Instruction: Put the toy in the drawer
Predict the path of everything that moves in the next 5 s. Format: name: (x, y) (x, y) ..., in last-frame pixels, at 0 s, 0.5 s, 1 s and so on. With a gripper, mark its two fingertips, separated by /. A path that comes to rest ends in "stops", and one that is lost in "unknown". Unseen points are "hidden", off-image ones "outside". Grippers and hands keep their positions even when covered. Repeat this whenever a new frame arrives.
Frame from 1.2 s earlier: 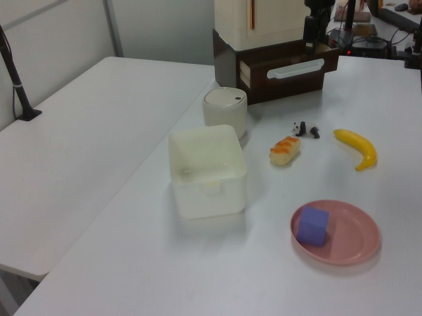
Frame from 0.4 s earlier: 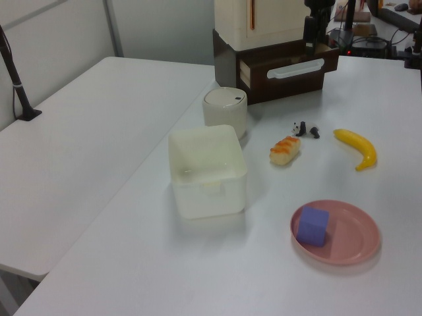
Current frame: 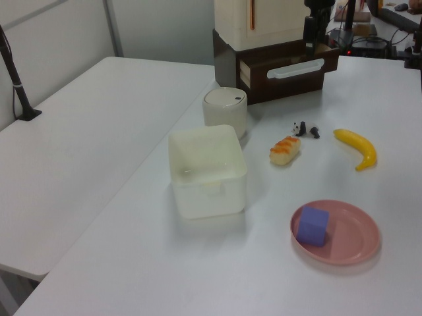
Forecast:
panda toy: (306, 130) (306, 130) (306, 130) (306, 130) (306, 130) (306, 130) (304, 128) (300, 115) (296, 88) (293, 48) (286, 43)
gripper: (320, 42)/(310, 55) (318, 48)/(308, 61) (319, 62)/(316, 76) (323, 84)/(325, 98) (321, 104)/(324, 118) (312, 119)/(314, 131) (307, 126)/(308, 133) (303, 118)/(304, 124) (297, 88)/(298, 94) (295, 42)/(296, 50) (287, 38)/(289, 47)

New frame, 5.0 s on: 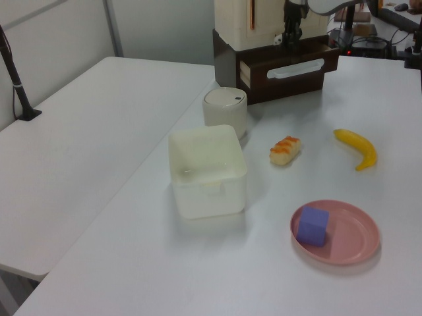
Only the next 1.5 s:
panda toy: (288, 39) (279, 60) stops
gripper: (287, 38)/(289, 46) (281, 32)/(282, 51) (279, 57)/(271, 73) (310, 50)/(298, 62)

